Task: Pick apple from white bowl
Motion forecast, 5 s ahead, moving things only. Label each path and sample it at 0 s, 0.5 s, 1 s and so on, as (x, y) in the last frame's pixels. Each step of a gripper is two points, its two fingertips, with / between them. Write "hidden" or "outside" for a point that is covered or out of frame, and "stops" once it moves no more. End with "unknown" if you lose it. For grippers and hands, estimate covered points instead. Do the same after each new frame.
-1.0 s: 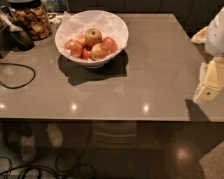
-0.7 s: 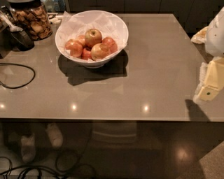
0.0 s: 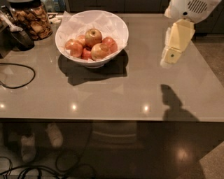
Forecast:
robot gripper: (165, 66)/(166, 16) (150, 58)/(154, 11) (135, 49)/(142, 6) (121, 42)/(131, 2) (110, 38)/(120, 1) (102, 35)/(112, 1) (100, 34)/(107, 3) (99, 33)/(104, 6) (97, 34)/(101, 9) (93, 36)/(96, 14) (91, 39)/(94, 18)

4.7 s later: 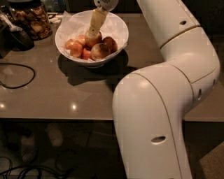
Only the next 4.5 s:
red-yellow apple: (93, 38) (93, 38) (93, 38) (93, 38) (93, 38) (93, 38) (93, 38) (92, 37) (86, 28) (78, 15)
robot gripper: (91, 37)/(95, 15) (90, 39)/(93, 19) (90, 42)/(92, 23) (89, 44)/(92, 26) (90, 47)/(92, 29) (89, 47)/(91, 34) (89, 47)/(90, 36) (88, 46)/(89, 36) (83, 38)/(84, 28) (76, 26)/(78, 16)

